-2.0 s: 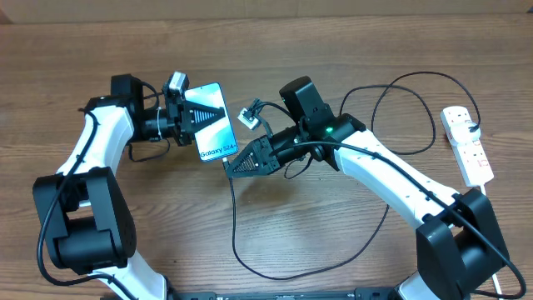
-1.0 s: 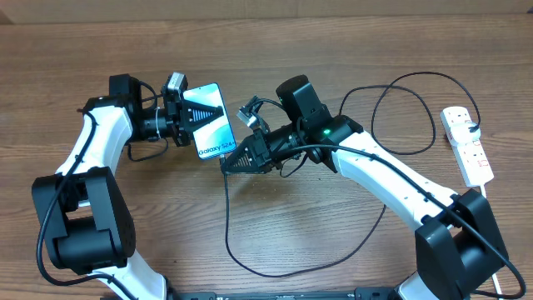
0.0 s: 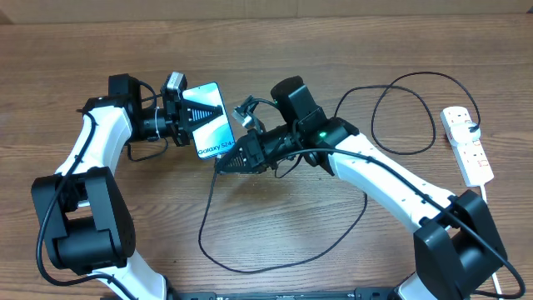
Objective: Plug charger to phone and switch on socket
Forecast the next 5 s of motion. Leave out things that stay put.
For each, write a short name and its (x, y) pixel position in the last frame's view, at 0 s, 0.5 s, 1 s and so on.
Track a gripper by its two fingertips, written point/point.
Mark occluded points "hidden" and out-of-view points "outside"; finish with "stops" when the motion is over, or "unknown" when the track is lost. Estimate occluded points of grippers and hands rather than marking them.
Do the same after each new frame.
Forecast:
Galaxy smartphone: (209, 120) (208, 118) (195, 121) (177, 133) (175, 139) (174, 141) (174, 141) (174, 141) (174, 141) (176, 125) (185, 115)
black charger cable plug: (218, 161) (222, 159) (223, 156) (238, 154) (276, 150) (282, 152) (280, 155) (280, 156) (278, 156) (255, 156) (232, 157)
robot's left gripper: (220, 113)/(220, 112) (220, 112)/(220, 112) (199, 109)/(199, 109) (180, 134)/(180, 134) (178, 138)/(178, 137) (177, 138)/(178, 137) (177, 138)/(178, 138) (177, 138)/(178, 138) (178, 138)/(178, 138) (187, 111)/(187, 111) (188, 105)/(188, 105)
robot's right gripper: (220, 168)/(220, 168) (227, 162)/(227, 162) (247, 168)/(258, 169) (220, 180)/(240, 173) (287, 169)/(287, 169) (287, 159)/(298, 158) (277, 156)/(289, 156) (281, 153)/(290, 154) (284, 155)/(285, 155) (260, 159)/(260, 159) (229, 175)/(229, 175)

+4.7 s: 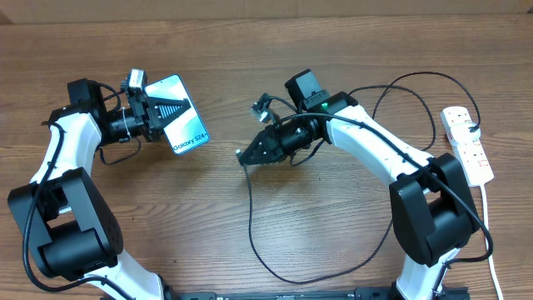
Galaxy smartphone: (177, 114) (190, 115) (196, 116) (196, 115) (196, 115) (195, 115) (195, 115) (194, 116) (192, 114) (188, 112) (186, 112)
black charger cable plug: (241, 157) (226, 157) (217, 156) (213, 157) (211, 157) (211, 155) (211, 155) (211, 156) (209, 154) (205, 151) (204, 150)
robot's left gripper: (187, 106)/(187, 105) (198, 106)/(198, 106) (207, 108)/(207, 107) (207, 107)/(207, 107) (207, 107)/(207, 107) (207, 107)/(207, 107) (206, 107)/(206, 107) (205, 108)/(205, 108) (205, 108)/(205, 108) (199, 105)/(199, 105) (199, 106)/(199, 106)
robot's right gripper: (242, 164)/(242, 164) (225, 168)/(225, 168) (221, 163)/(221, 163) (215, 166)/(215, 166) (214, 163)/(214, 163) (217, 160)/(217, 160) (216, 159)/(216, 159) (214, 157)/(214, 157) (213, 155)/(213, 155) (207, 150)/(207, 150) (206, 149)/(206, 149)

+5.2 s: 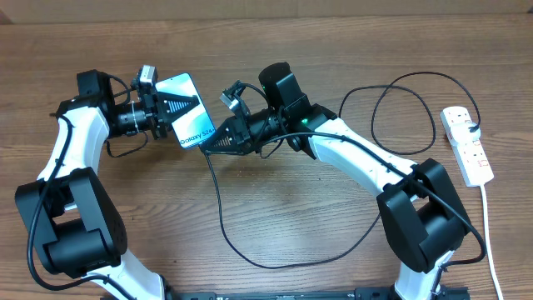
Galaxy smartphone: (186, 111) (213, 121) (204, 118) (204, 118) (201, 114) (197, 112) (197, 112) (210, 117) (224, 122) (228, 120) (227, 118)
black charger cable plug: (204, 149) (223, 161) (217, 158) (217, 157) (214, 155) (211, 152) (211, 152) (221, 158) (231, 164) stops
robot's left gripper: (199, 105)/(199, 105) (223, 114)/(223, 114) (216, 112)/(216, 112) (216, 112)/(216, 111) (214, 109)/(214, 109) (210, 106)/(210, 106) (211, 106)/(211, 106) (225, 112)/(225, 112) (240, 119)/(240, 119) (239, 115)/(239, 114) (237, 113)/(237, 113)
robot's right gripper: (205, 147)/(205, 147) (213, 128)/(227, 135) (224, 154)/(236, 159) (219, 165)/(222, 166) (215, 163)/(215, 163) (211, 160)/(211, 160) (212, 159)/(212, 159) (230, 119)/(243, 126) (229, 133)/(235, 137) (227, 140)/(233, 144) (233, 134)/(235, 135)

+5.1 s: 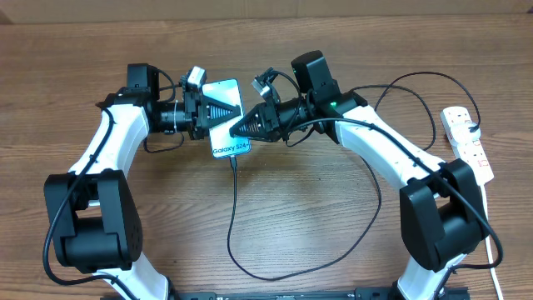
Galaxy smartphone: (227, 118) (240, 116) (277, 127) (274, 141) (264, 146) (257, 150) stops
black charger cable plug: (233, 161) (242, 157) (274, 165) (272, 179) (262, 183) (253, 186) stops
robot's left gripper: (238, 114)/(237, 111) (229, 129)/(238, 109) (184, 151)/(212, 133) (171, 151)/(203, 135) stops
robot's right gripper: (234, 134)/(234, 134) (247, 131)/(247, 131) (284, 141)/(284, 141) (274, 156)/(274, 156) (268, 160)/(268, 160) (256, 163)/(267, 165) (254, 157)/(270, 159) (266, 154)/(294, 157) (349, 125)/(349, 125) (457, 135)/(489, 162) (519, 140)/outside

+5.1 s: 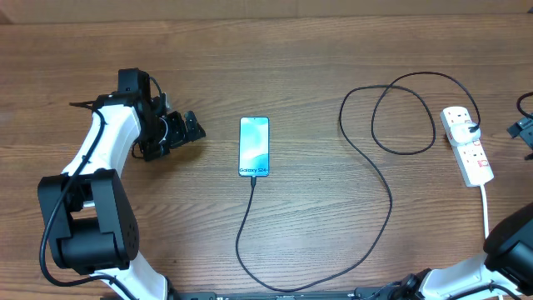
robot's right gripper: (519, 138)/outside (496, 143)/(529, 173) (489, 141)/(519, 170) (481, 141)/(510, 170) (480, 144)/(508, 173) (479, 144)/(507, 173) (478, 143)/(507, 171) (467, 149)/(495, 178) (462, 151)/(492, 179) (473, 130)/(502, 159) (482, 114)/(511, 142)

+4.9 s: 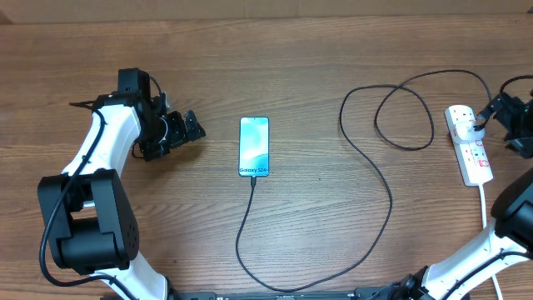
robot's left gripper: (170, 150)/(202, 135) (170, 150)/(202, 135) (170, 150)/(202, 135) (165, 141)/(198, 126) (140, 120)/(181, 108) (136, 180)/(168, 168) (159, 169)/(185, 163) (165, 179)/(201, 175) (161, 189)/(197, 186) (148, 176)/(189, 175) (148, 176)/(189, 175)

